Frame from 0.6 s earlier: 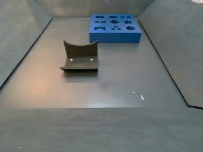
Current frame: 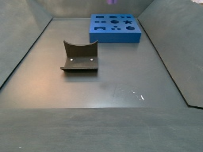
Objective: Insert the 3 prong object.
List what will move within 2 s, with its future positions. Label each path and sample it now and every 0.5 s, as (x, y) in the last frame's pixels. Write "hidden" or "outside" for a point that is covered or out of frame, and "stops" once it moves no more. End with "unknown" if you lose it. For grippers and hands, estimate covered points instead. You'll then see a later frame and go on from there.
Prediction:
purple three-prong peg: (112, 2) (113, 7) (114, 11) (117, 13) (119, 14)

